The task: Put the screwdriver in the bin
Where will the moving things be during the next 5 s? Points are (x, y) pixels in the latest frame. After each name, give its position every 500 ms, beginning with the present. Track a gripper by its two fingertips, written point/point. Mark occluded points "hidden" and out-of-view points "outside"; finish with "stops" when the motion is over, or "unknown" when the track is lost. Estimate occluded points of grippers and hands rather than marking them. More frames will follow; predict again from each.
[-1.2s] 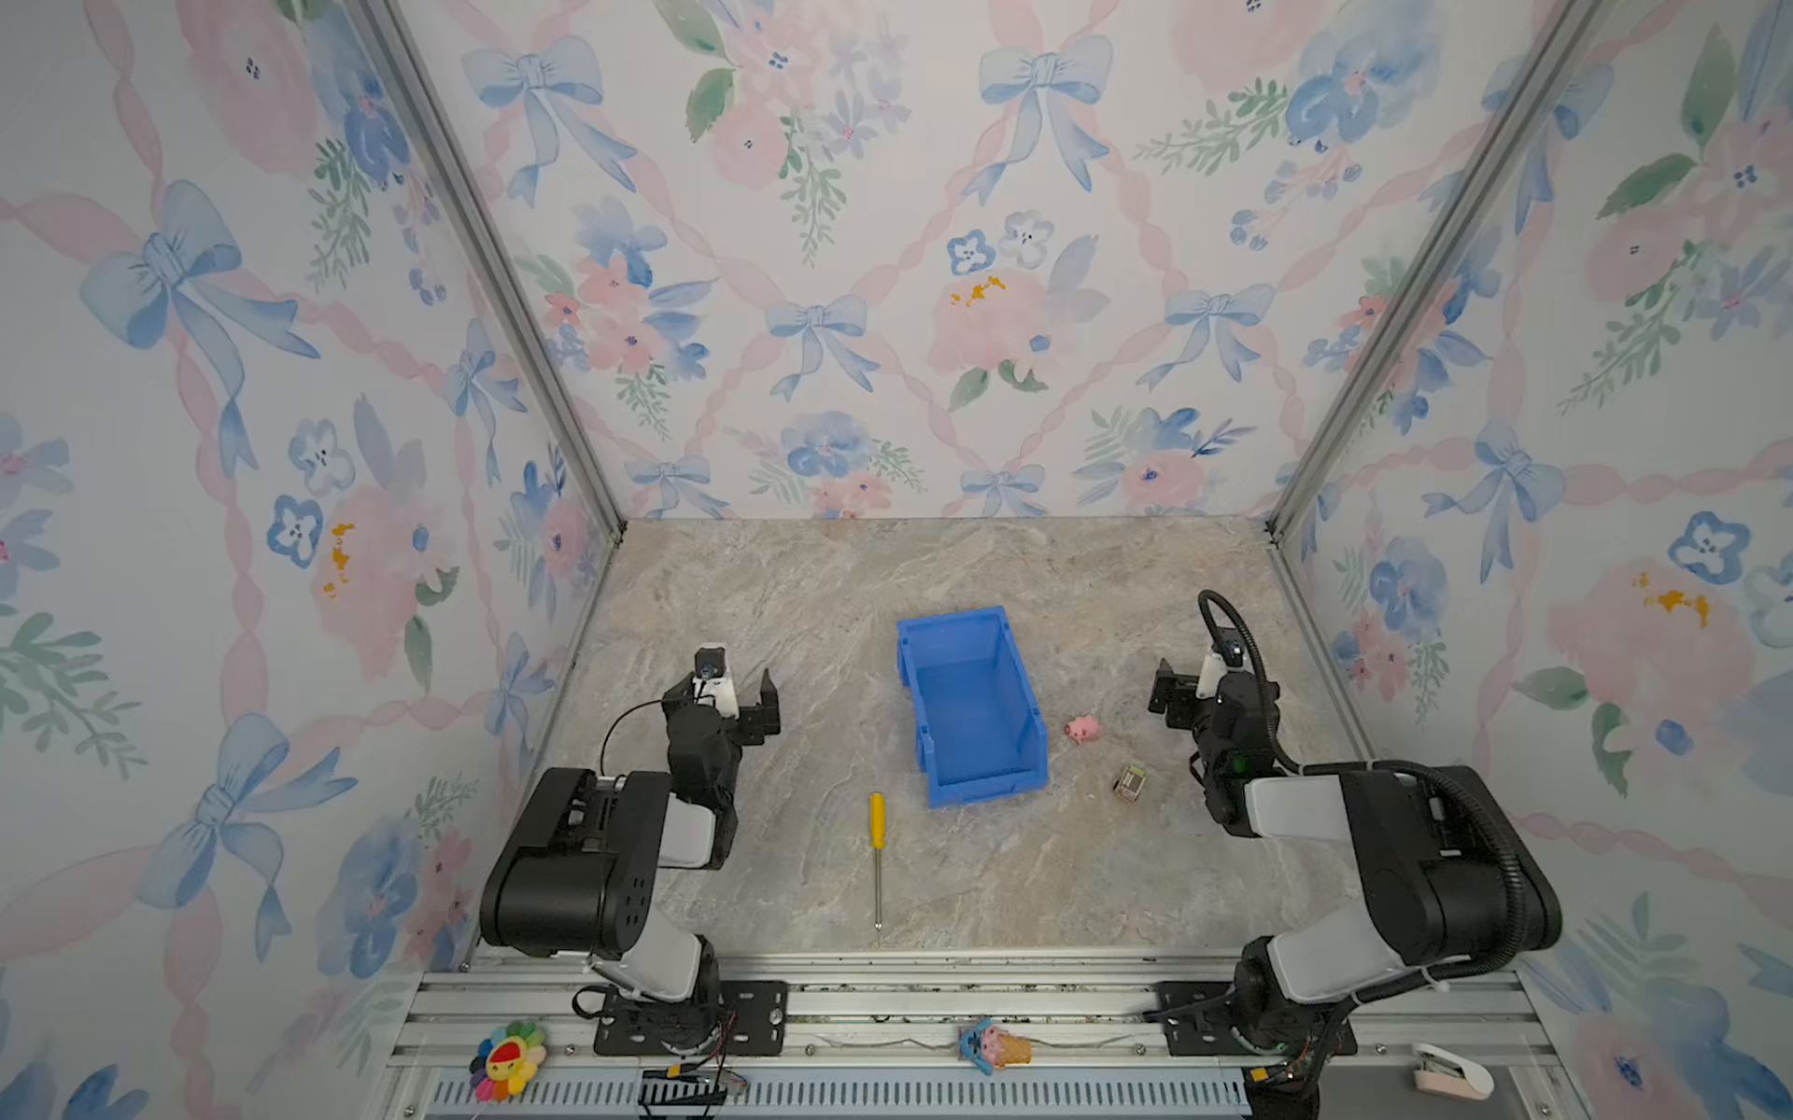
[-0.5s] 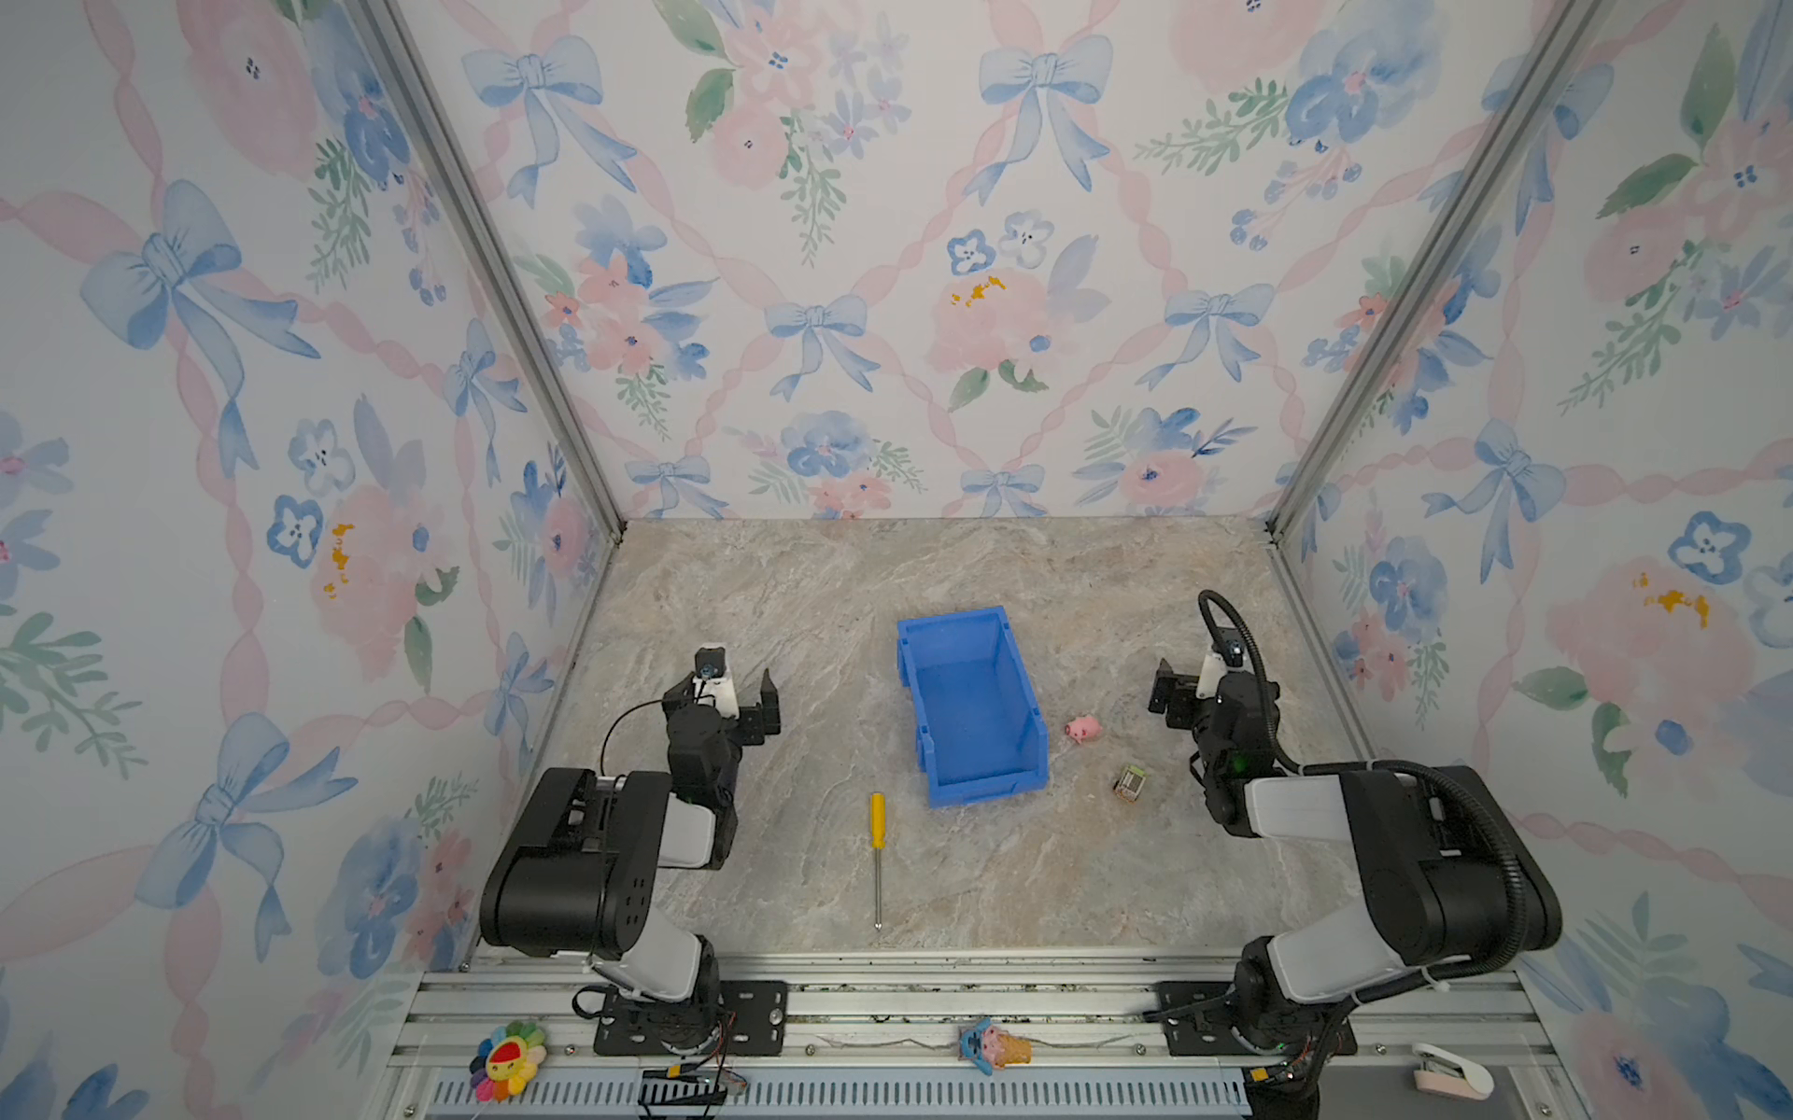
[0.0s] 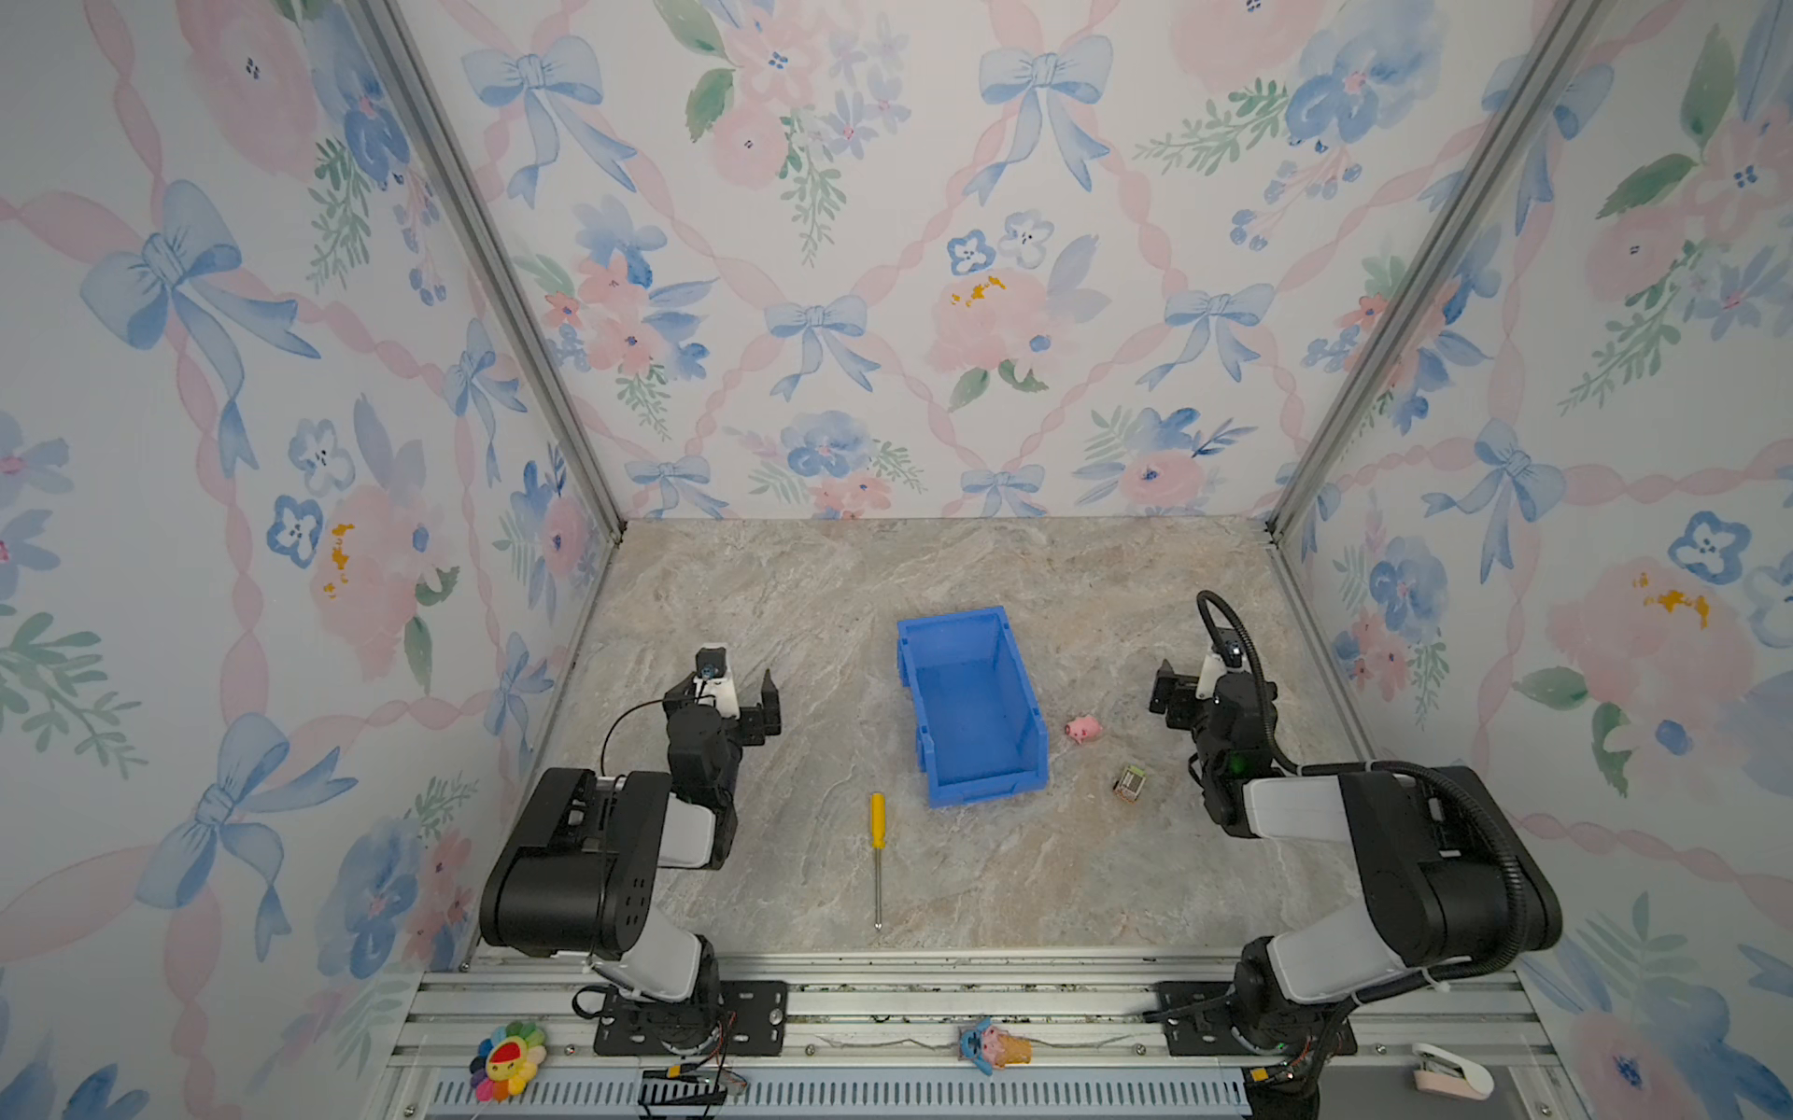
yellow-handled screwdriver: (877, 854) (877, 854) (877, 854) (877, 854) (877, 854) (877, 854) (877, 857) (872, 857) (905, 782) (947, 696) (967, 702)
left gripper: (689, 675)/(768, 672) (698, 667)/(766, 663) (736, 673)/(786, 673) (804, 717)/(838, 719) (844, 774)/(876, 775) (860, 820)/(894, 823) (863, 823)/(888, 823) (863, 823)/(883, 823) (893, 751)/(912, 749) (933, 668)/(953, 665) (953, 674)/(973, 671)
right gripper: (1163, 661)/(1241, 664) (1170, 649)/(1237, 652) (1160, 652)/(1213, 655) (1129, 679)/(1169, 681) (1115, 700)/(1151, 699) (1121, 714)/(1157, 711) (1121, 714)/(1157, 712) stops

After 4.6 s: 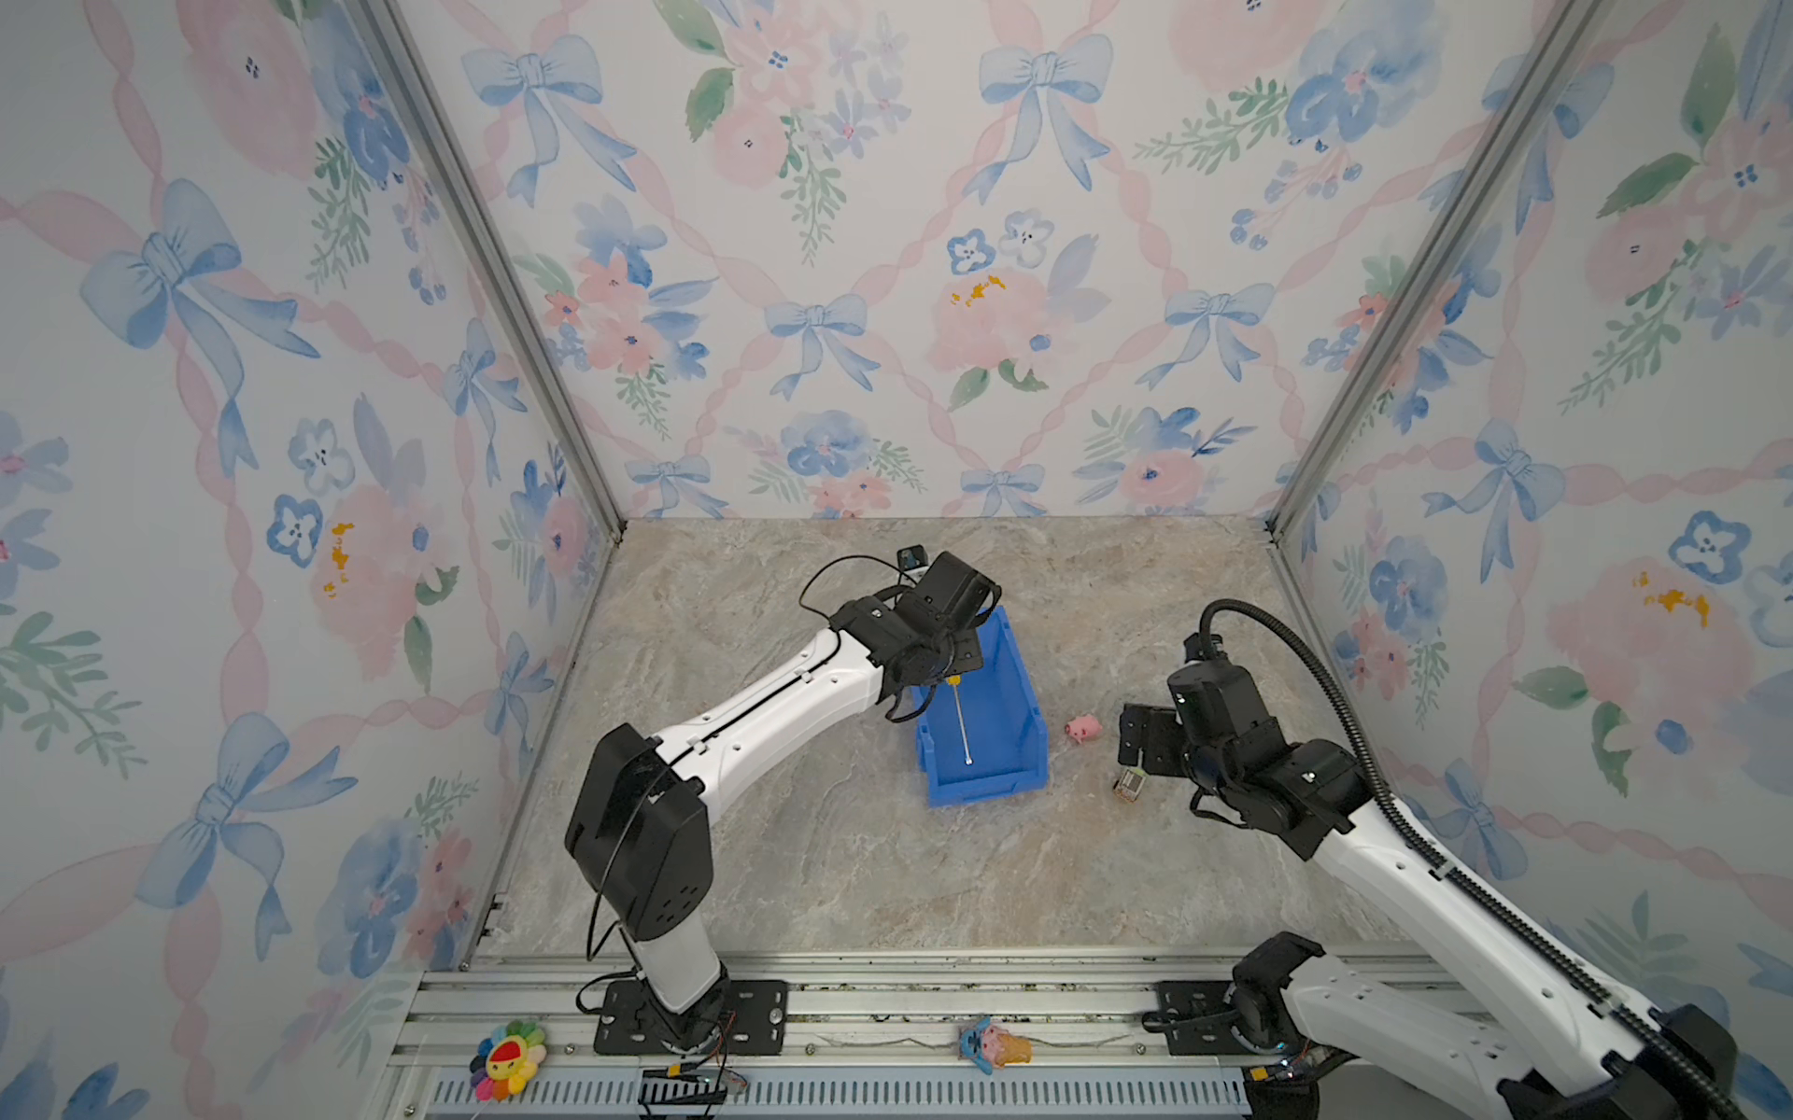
yellow-handled screwdriver: (955, 692) (969, 703) (978, 717) stops
left gripper: (941, 664)/(961, 661) (955, 675)/(974, 673) (964, 689)/(983, 686) (967, 684)/(997, 682) (970, 680)/(1011, 677) (923, 682)/(969, 679) (804, 695)/(849, 692) (711, 715)/(776, 711) (678, 701)/(759, 690) (676, 690)/(758, 680) (675, 679)/(756, 671)
right gripper: (1126, 714)/(1163, 711) (1135, 711)/(1173, 710) (1143, 711)/(1182, 711) (1160, 712)/(1201, 714) (1178, 713)/(1219, 718) (1200, 712)/(1244, 720) (1230, 711)/(1279, 721) (1246, 728)/(1304, 734) (1222, 722)/(1290, 728) (1205, 698)/(1276, 704) (1186, 676)/(1260, 681)

